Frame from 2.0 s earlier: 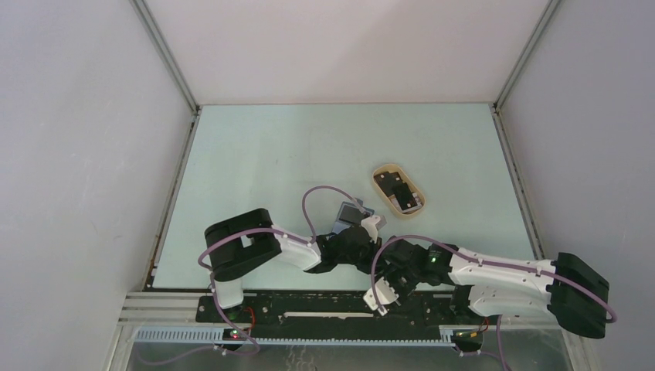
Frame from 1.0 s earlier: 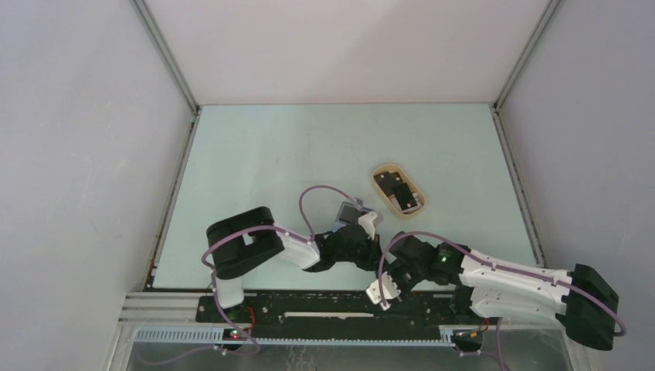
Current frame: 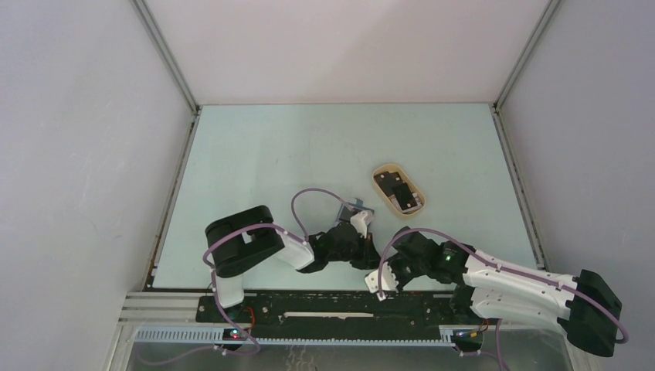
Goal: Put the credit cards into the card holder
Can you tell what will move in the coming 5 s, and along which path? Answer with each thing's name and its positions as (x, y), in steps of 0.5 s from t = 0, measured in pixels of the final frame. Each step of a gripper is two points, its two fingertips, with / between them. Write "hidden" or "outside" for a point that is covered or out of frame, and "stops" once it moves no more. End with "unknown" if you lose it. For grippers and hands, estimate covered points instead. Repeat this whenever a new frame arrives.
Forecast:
black credit card: (399, 192) (397, 195) (391, 206) (370, 207) (362, 209) stops
robot's left gripper: (384, 265)/(384, 265) (369, 260)/(372, 261) (332, 212)/(355, 224) (319, 241)/(333, 240) (332, 247)/(342, 241) (339, 243)/(346, 236) (337, 241)/(344, 234) (331, 234)/(339, 227) (328, 235)/(337, 232) (342, 226)/(346, 225) (346, 228)/(346, 228)
robot's right gripper: (387, 267)/(387, 267) (390, 257)/(390, 257) (392, 212)/(392, 212) (364, 202)/(364, 202) stops

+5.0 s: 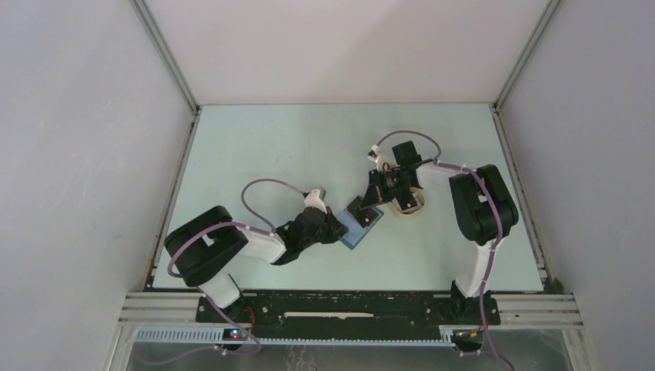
robot's left gripper: (346, 228)/(346, 228) (346, 229)/(346, 229) (347, 229)/(347, 229) (346, 230)/(346, 230) (346, 230)/(346, 230) (346, 230)/(346, 230) (346, 233)/(346, 233) (344, 227)/(345, 227) (333, 236)/(335, 236) (326, 242)/(333, 240) (331, 237)/(340, 234)

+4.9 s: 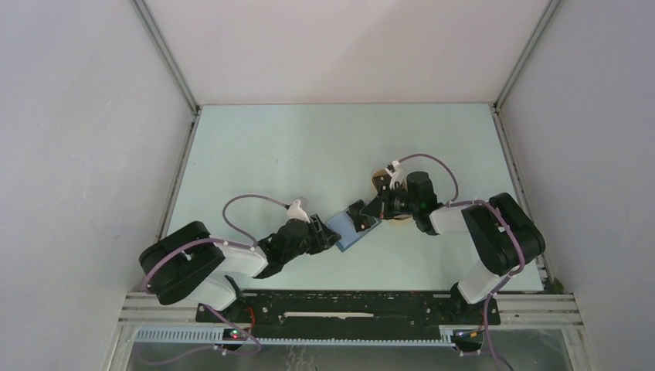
black credit card: (359, 215) (360, 218) (361, 219) (361, 222) (359, 225) (358, 225) (355, 228) stops
robot's left gripper: (330, 238)/(339, 235) (330, 233)/(339, 230) (329, 229)/(338, 226) (330, 228)/(338, 226) (331, 228)/(337, 226) (331, 228)/(338, 226) (332, 228)/(338, 227) (332, 229)/(336, 228) (332, 229)/(336, 229) (335, 230)/(339, 229) (338, 227)/(341, 227)
robot's right gripper: (361, 210)/(361, 210) (358, 214)/(358, 214) (360, 216)/(360, 216) (360, 219)/(360, 219) (354, 222)/(355, 222) (349, 221)/(359, 220) (343, 228)/(357, 222) (341, 233)/(355, 225) (340, 235)/(353, 226) (346, 232)/(357, 221) (353, 233)/(360, 222)

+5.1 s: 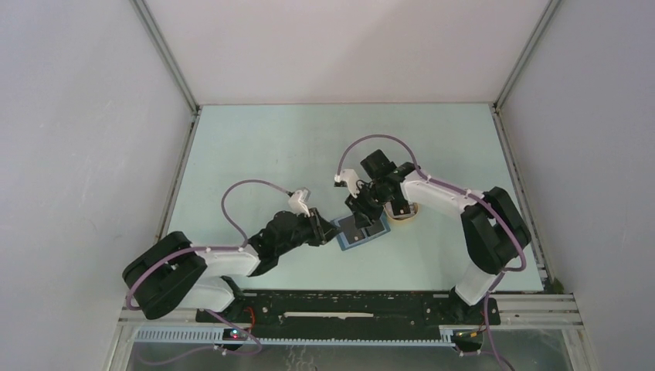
robot's right gripper: (357, 227)/(359, 222) (364, 224)/(364, 224) (360, 225)/(360, 225) (358, 227)/(358, 227) (355, 232)/(355, 232) stops

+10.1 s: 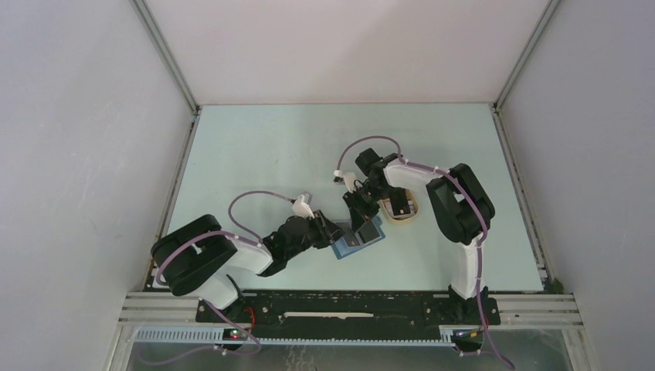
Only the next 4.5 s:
robot's left gripper: (342, 230)/(346, 229) (344, 230)/(349, 229) (355, 222)/(361, 222) (365, 219)/(372, 220) (330, 171)/(351, 182) (324, 178)/(348, 188) stops
robot's right gripper: (355, 230)/(356, 229) (359, 220)/(361, 218) (372, 199)/(373, 197) (387, 198)/(394, 177) (385, 187)/(398, 175) (392, 192)/(405, 186) (389, 198)/(402, 193) stops

